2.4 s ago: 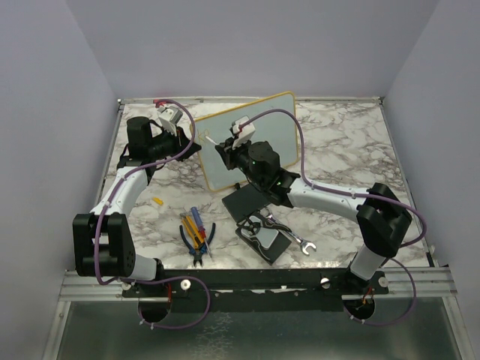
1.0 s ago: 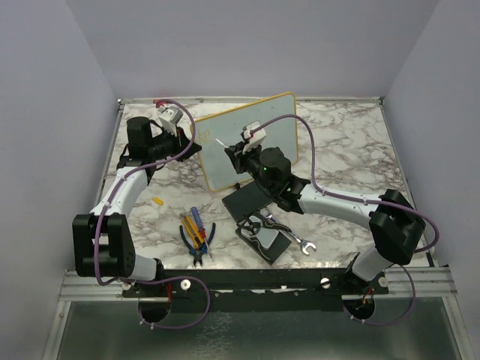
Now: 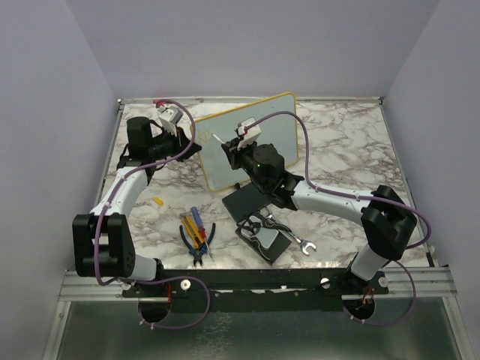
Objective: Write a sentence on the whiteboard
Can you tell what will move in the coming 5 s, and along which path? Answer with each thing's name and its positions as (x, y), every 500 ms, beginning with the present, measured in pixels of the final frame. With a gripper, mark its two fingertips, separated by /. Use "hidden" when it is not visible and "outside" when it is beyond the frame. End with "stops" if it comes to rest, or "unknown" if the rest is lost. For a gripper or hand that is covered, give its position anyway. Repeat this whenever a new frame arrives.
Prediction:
white marker with yellow ink: (223, 142) (224, 142) (225, 141) (224, 138) (222, 137) (222, 142) (223, 146) (225, 146) (228, 142) (231, 138) (231, 136)
robot's right gripper: (224, 143)/(226, 142) (226, 142)/(227, 141) (226, 142)/(227, 141) (226, 137)/(228, 136) (224, 137)/(225, 136) (223, 141)/(225, 140) (225, 146)/(226, 146) (226, 147)/(228, 146) (229, 147)/(231, 146) (234, 143)/(236, 143) (229, 133)/(231, 133)

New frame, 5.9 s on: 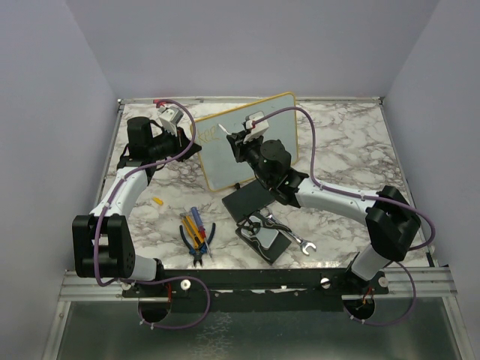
white marker with yellow ink: (228, 134) (227, 136) (227, 142) (227, 150) (228, 157) (230, 157) (232, 147) (228, 139) stops
robot's right gripper: (229, 135)/(230, 134) (228, 135)/(230, 135) (228, 141)/(230, 141) (229, 151)/(231, 150) (229, 158)/(230, 157) (230, 163)/(231, 162) (231, 142)/(232, 142) (230, 139)/(231, 138) stops

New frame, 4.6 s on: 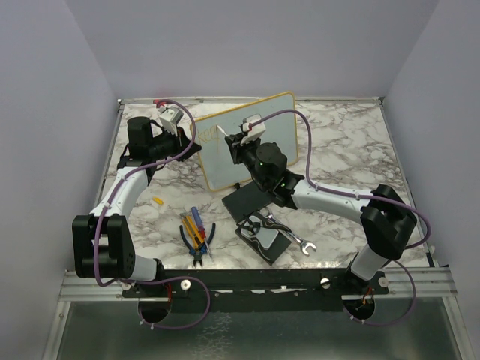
white marker with yellow ink: (227, 136) (227, 138) (228, 140) (228, 142) (234, 140) (242, 139) (243, 138) (242, 137) (242, 137) (245, 134) (247, 132)
robot's right gripper: (228, 136)/(230, 135) (231, 136)/(233, 135) (231, 139)/(233, 139) (229, 142)/(230, 141) (235, 146)/(236, 145) (242, 139)/(244, 138) (239, 139)/(240, 138) (241, 138)/(242, 137) (243, 136)/(245, 136) (246, 134)/(247, 134) (251, 135)/(252, 135)

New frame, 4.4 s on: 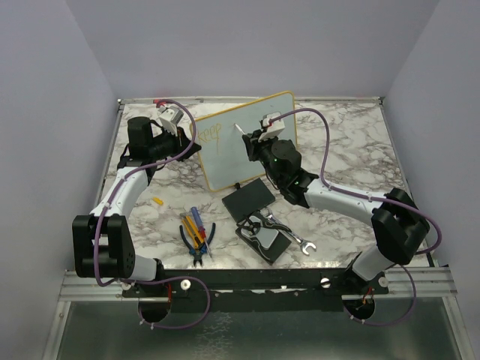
white marker with yellow ink: (245, 134) (247, 132) (247, 131) (242, 132) (242, 141) (242, 147) (244, 149) (246, 146) (252, 139) (249, 136) (247, 133)
robot's right gripper: (246, 134)/(247, 134) (251, 136)/(252, 136) (245, 129)/(246, 129) (243, 130)/(244, 130) (244, 140)/(245, 139) (244, 147)/(245, 146) (245, 149)/(247, 148) (247, 146)/(248, 146) (253, 138)/(254, 138) (246, 130)/(247, 129) (245, 130)/(246, 129)

